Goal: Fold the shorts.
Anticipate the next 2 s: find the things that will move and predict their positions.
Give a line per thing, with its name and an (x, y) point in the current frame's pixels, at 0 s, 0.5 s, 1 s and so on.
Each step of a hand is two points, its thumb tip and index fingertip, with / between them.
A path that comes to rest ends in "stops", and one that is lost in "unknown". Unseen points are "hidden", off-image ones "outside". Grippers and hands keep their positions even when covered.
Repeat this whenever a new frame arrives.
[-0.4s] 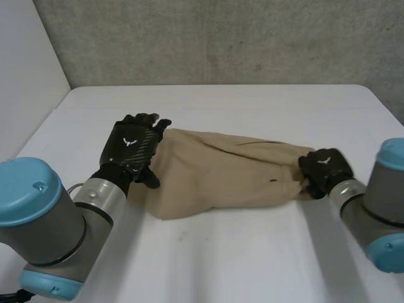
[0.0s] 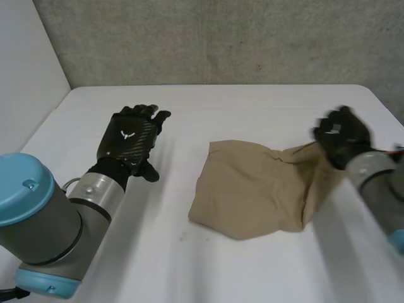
tan shorts: (261, 187) (244, 192) stops
left robot hand: (155, 178)/(168, 114) (163, 148)/(174, 80) (208, 198)/(219, 142) (187, 167)/(197, 101) (165, 136)/(173, 60)
right robot hand: (327, 157)/(314, 133) (247, 179)/(223, 122) (275, 201)/(256, 152) (310, 157)/(299, 93) (333, 120)/(328, 44)

